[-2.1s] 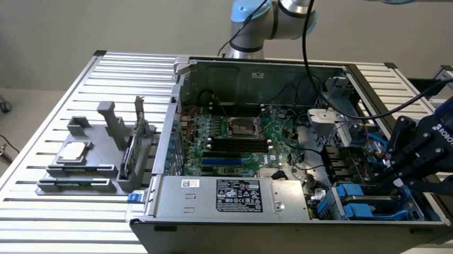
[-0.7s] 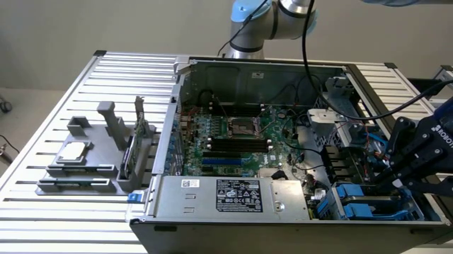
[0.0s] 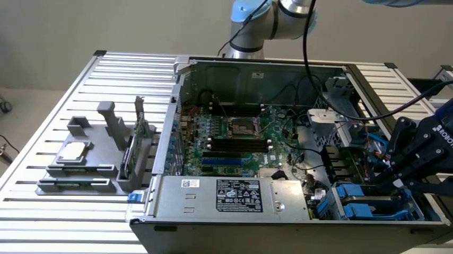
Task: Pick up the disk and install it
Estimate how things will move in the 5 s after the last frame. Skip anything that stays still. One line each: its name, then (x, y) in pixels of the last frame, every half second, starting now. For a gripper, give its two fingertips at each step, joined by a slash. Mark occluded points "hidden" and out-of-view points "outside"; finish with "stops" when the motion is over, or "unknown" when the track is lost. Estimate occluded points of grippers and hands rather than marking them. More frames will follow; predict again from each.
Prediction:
gripper: (380, 191)/(378, 187) (380, 191)/(378, 187) (379, 192)/(377, 188) (379, 192)/(377, 188) (379, 192)/(377, 189) (379, 192)/(377, 188) (380, 194)/(376, 186) (382, 192)/(378, 183) (385, 189)/(380, 181) (383, 188)/(378, 179) (377, 187)/(373, 178)

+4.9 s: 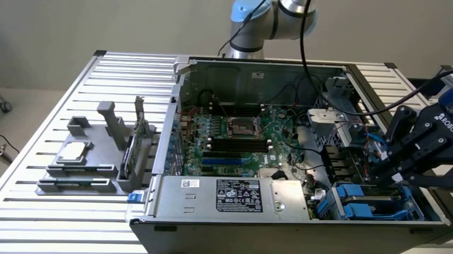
gripper: (379, 187)/(374, 178) (371, 186)/(367, 177) (364, 186)/(360, 177) (358, 185)/(353, 176) stops

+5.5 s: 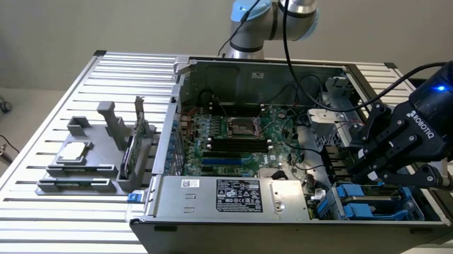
gripper: (356, 185)/(352, 176) (356, 185)/(352, 176) (356, 185)/(352, 176) (356, 184)/(352, 175) (356, 182)/(352, 174) (357, 180)/(353, 172) (360, 179)/(355, 170) (362, 179)/(358, 170) (365, 178)/(361, 169) (369, 177)/(365, 168) (372, 176)/(367, 167)

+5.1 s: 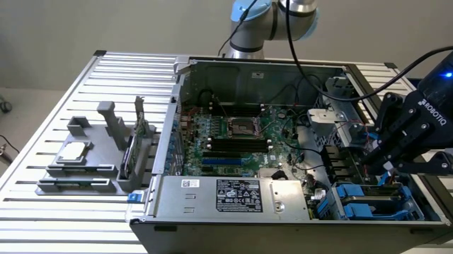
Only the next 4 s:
gripper: (372, 176)/(368, 167) (374, 176)/(370, 167) (376, 175)/(372, 167) (380, 172)/(375, 163) (382, 172)/(377, 163) (383, 172)/(378, 164) (382, 174)/(377, 165) stops

